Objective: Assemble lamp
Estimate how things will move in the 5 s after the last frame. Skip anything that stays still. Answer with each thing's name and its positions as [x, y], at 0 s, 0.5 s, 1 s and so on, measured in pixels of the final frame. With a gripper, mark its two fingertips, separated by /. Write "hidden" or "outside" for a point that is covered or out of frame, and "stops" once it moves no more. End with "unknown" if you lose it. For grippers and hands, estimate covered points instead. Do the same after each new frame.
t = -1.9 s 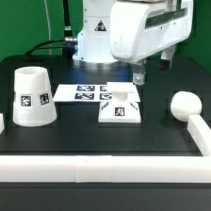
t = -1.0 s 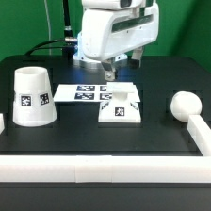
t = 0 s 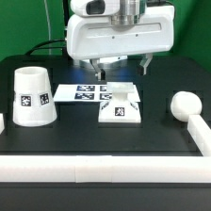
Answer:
white square lamp base: [120, 105] [120, 105] [120, 105] [120, 105] [123, 106] [135, 114] [147, 121] [149, 123] [152, 125] [160, 127] [163, 127]
gripper: [104, 79]/[137, 74] [102, 82]/[137, 79] [101, 89]/[135, 87] [106, 92]/[134, 90] [107, 92]/[133, 90] [115, 99]/[142, 96] [133, 109]/[163, 106] [133, 109]/[163, 106] [135, 109]/[165, 107] [143, 112]/[175, 109] [146, 111]/[179, 107]

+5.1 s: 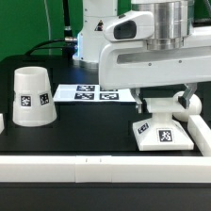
white square lamp base: [163, 127] [177, 141] [178, 142] [178, 142] [178, 142] [178, 142] [178, 142] [178, 142] [178, 142] [178, 142] [176, 143]
gripper: [148, 111]/[180, 108] [161, 127]/[194, 123] [159, 129]/[198, 124] [151, 120]/[194, 115] [161, 88]/[200, 85] [168, 85]/[206, 83] [167, 91]/[204, 88] [165, 90]/[201, 87] [169, 92]/[205, 89] [168, 102]/[203, 100] [170, 108]/[205, 105]

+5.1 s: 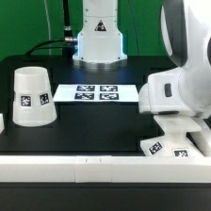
white light bulb: hidden hidden hidden [186, 79] [178, 79] [169, 79] [162, 77] [167, 67] [180, 60] [183, 63] [184, 70]
gripper: [171, 110]/[206, 107] [175, 111]/[204, 108] [171, 95]/[201, 90] [168, 81]/[199, 74] [156, 82]/[187, 73] [151, 75]/[184, 68] [146, 69]/[181, 64] [149, 57]/[186, 53] [166, 47]/[202, 44] [170, 52]/[205, 50] [169, 56]/[202, 56]

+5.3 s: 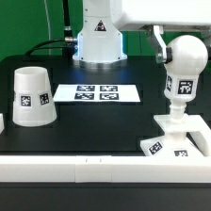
white light bulb: [184, 74] [184, 79] [183, 86] [182, 90] [182, 91] [182, 91] [182, 91] [182, 91] [182, 91] [178, 91] [176, 91]
gripper: [169, 60]/[202, 59] [170, 66]/[202, 64] [169, 73]/[201, 71] [168, 78]/[200, 76] [165, 78]/[203, 76] [165, 61]/[204, 59] [165, 61]/[204, 59] [165, 71]/[201, 64] [167, 76]/[204, 67] [163, 80]/[195, 70] [168, 80]/[194, 72]

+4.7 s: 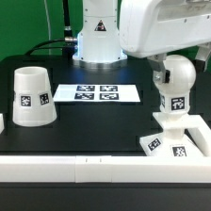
white square lamp base: [174, 140] [174, 140] [177, 139] [178, 139] [179, 140] [180, 143] [180, 145] stops
white light bulb: [175, 91] [177, 91] [179, 90] [180, 91] [180, 91] [182, 91] [187, 91] [187, 92] [188, 93] stops
gripper: [163, 81]/[196, 71] [168, 80]/[194, 72] [167, 79]/[199, 73] [161, 78]/[201, 76] [159, 76]/[200, 78] [163, 75]/[199, 80] [172, 73]/[199, 81] [172, 73]/[195, 82] [167, 74]/[207, 80] [163, 76]/outside [168, 79]/outside

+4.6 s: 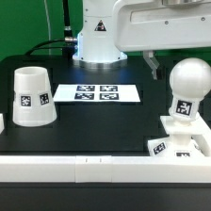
white square lamp base: [180, 145] [180, 145] [180, 145] [180, 145] [180, 145] [180, 145] [180, 145] [179, 144] [176, 143] [172, 142] [174, 142]
white light bulb: [189, 94] [189, 94] [189, 94] [189, 94] [189, 94] [189, 94] [188, 94] [186, 94] [183, 94] [179, 95] [179, 95]
gripper: [164, 77]/outside [167, 79]/outside [168, 82]/[209, 72] [175, 82]/[200, 71] [185, 83]/[193, 70] [204, 89]/[189, 75] [200, 91]/[178, 77] [196, 90]/[180, 78] [178, 90]/[179, 77] [171, 89]/[186, 78] [160, 88]/[190, 80]

